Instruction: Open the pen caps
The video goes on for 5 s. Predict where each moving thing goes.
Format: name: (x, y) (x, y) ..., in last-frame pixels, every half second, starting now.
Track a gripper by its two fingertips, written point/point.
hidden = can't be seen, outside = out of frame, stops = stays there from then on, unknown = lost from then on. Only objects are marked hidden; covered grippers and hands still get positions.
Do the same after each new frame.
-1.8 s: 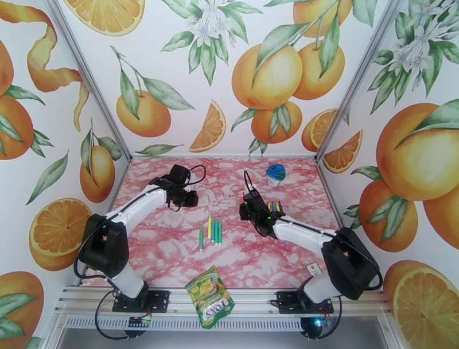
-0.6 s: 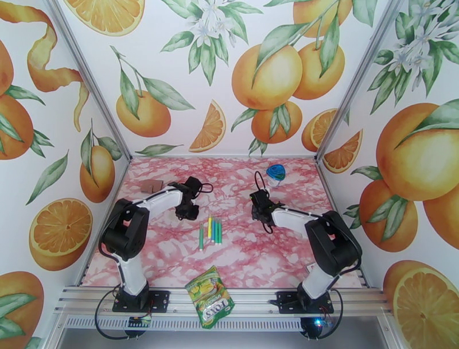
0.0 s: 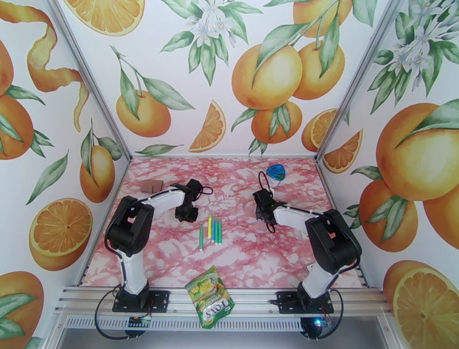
left gripper: (186, 219)/(188, 219) (185, 219)/(189, 220) (184, 220)/(190, 220) (184, 218)/(190, 219) (184, 216)/(190, 217) (187, 215)/(193, 214) (190, 212)/(193, 207) (188, 209)/(188, 203) stops
right gripper: (263, 216)/(266, 215) (263, 216)/(267, 215) (264, 216)/(267, 215) (264, 216)/(269, 215) (264, 217)/(271, 215) (253, 215)/(260, 214) (232, 220)/(238, 219) (220, 227)/(226, 226) (217, 230)/(223, 230) (219, 230)/(225, 230) (220, 232)/(227, 231)

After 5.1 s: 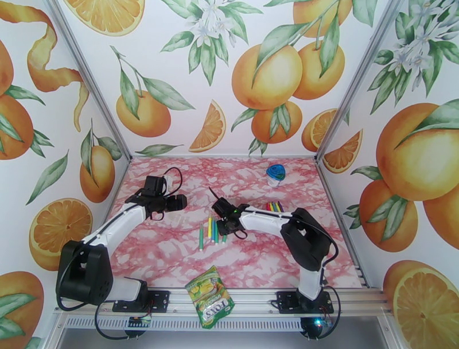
green marker: (224, 231) (224, 231) (226, 231) (227, 229) (229, 223) (226, 216) (223, 213) (222, 213) (222, 212) stops
clear pen cap: hidden hidden hidden hidden (227, 210) (222, 204) (218, 202) (217, 202) (217, 200) stops
left gripper: (186, 207)/(186, 200) (186, 207)/(186, 200) (186, 207)/(186, 200) (188, 206)/(188, 200) (194, 203)/(194, 195) (209, 201)/(209, 194) (218, 201)/(218, 194) (220, 201)/(220, 194) (220, 201)/(220, 194) (220, 199)/(220, 194) (220, 197)/(220, 195)
right gripper: (220, 232)/(227, 231) (221, 233)/(227, 232) (222, 233)/(228, 232) (224, 231)/(229, 230) (227, 225)/(231, 224) (224, 220)/(229, 219) (222, 218)/(226, 216) (221, 218)/(225, 216) (221, 216)/(225, 215) stops

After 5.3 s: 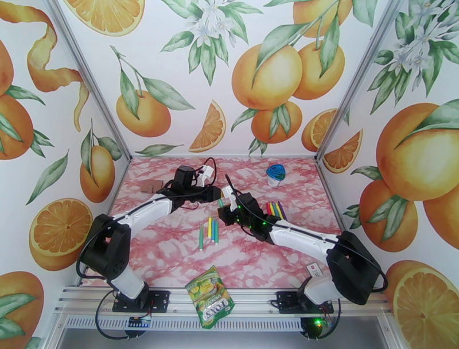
green marker: (224, 210) (223, 209) (223, 208) (223, 211) (226, 218) (235, 217) (246, 213) (257, 210) (260, 212) stops
clear pen cap: (219, 197) (217, 197) (215, 197) (210, 192) (197, 180) hidden hidden hidden hidden hidden hidden
left gripper: (220, 197)/(220, 195) (218, 196)/(219, 194) (216, 196)/(217, 194) (210, 191)/(212, 189) (198, 180)/(199, 178) (195, 189)/(196, 187) (194, 203)/(196, 201) (193, 216)/(195, 215) (192, 219)/(194, 219) (189, 221)/(191, 221) (187, 221)/(191, 222)
right gripper: (222, 214)/(227, 213) (222, 213)/(226, 211) (222, 212)/(226, 209) (223, 214)/(226, 211) (225, 222)/(229, 219) (235, 221)/(238, 218) (245, 217)/(249, 216) (256, 214)/(260, 213) (258, 215)/(262, 214) stops

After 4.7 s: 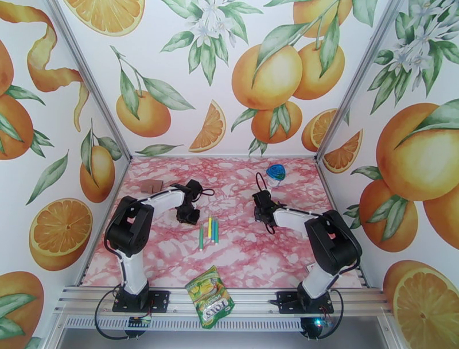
green marker: (217, 231) (217, 231) (217, 231) (217, 231) (217, 231) (217, 231) (217, 231) (219, 231) (224, 230) (226, 226) (227, 223)
clear pen cap: (217, 220) (217, 220) (217, 220) (217, 220) (217, 220) (217, 220) hidden hidden (220, 218) (221, 215) (222, 211)
left gripper: (188, 221)/(190, 221) (186, 221)/(191, 222) (187, 219)/(193, 219) (187, 216)/(194, 217) (187, 213)/(191, 211) (187, 210)/(189, 204) (186, 208)/(188, 202) (186, 208)/(188, 202) (186, 209)/(189, 203) (191, 207)/(193, 201) (198, 204)/(199, 197)
right gripper: (260, 216)/(264, 215) (260, 216)/(266, 215) (259, 215)/(265, 214) (257, 213)/(263, 212) (238, 221)/(245, 221) (220, 230)/(226, 229) (214, 232)/(221, 232) (216, 232)/(222, 232) (222, 232)/(226, 231) (224, 230)/(228, 228) (226, 227)/(230, 225)

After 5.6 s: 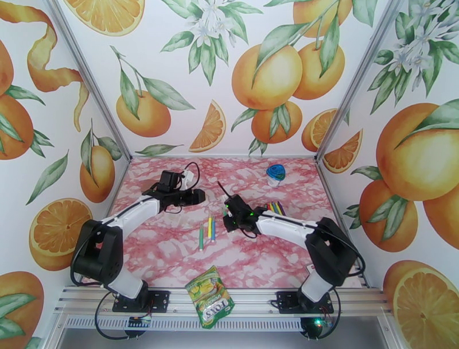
green marker: (228, 218) (225, 216) (221, 213) (219, 211) (219, 211) (219, 211) (219, 211) (218, 210) (219, 210) (223, 217) (230, 218)
clear pen cap: (223, 207) (220, 205) (217, 202) (214, 200) (214, 200) (214, 200) (214, 199) (212, 198) (212, 198) (200, 185) hidden
left gripper: (205, 200)/(205, 193) (210, 200)/(210, 193) (215, 199)/(215, 193) (218, 199)/(218, 192) (217, 199)/(217, 193) (217, 198)/(217, 195) (216, 197)/(216, 195) (214, 197)/(215, 195) (212, 198)/(214, 196) (201, 185)/(202, 183) (195, 183)/(196, 181)
right gripper: (227, 223)/(232, 222) (224, 221)/(229, 219) (221, 218)/(225, 217) (219, 216)/(223, 215) (218, 216)/(223, 215) (217, 216)/(222, 215) (218, 216)/(222, 214) (218, 215)/(222, 213) (219, 214)/(222, 212) (223, 221)/(226, 218) (229, 222)/(233, 220)

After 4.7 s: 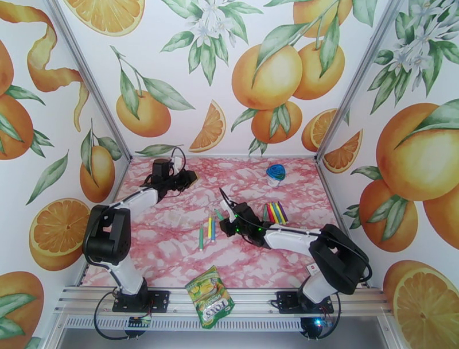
green marker: (225, 220) (235, 216) (249, 211) (254, 212) (257, 213) stops
clear pen cap: (196, 180) hidden hidden hidden hidden hidden hidden hidden hidden hidden (190, 222)
left gripper: (196, 180)/(197, 178) (195, 189)/(196, 187) (196, 210)/(198, 208) (196, 216)/(198, 216) (194, 221)/(196, 221) (192, 223)/(194, 223) (191, 223)/(194, 223) (189, 223)/(195, 224) (189, 223)/(195, 224) (189, 217)/(193, 215) (188, 209)/(190, 203)
right gripper: (224, 224)/(228, 221) (234, 220)/(238, 218) (247, 216)/(251, 215) (253, 216)/(257, 216) (256, 217)/(260, 216) (257, 217)/(261, 216) (257, 217)/(262, 216) (256, 217)/(263, 216) (252, 216)/(259, 215) (238, 219)/(244, 218) (224, 225)/(231, 224)

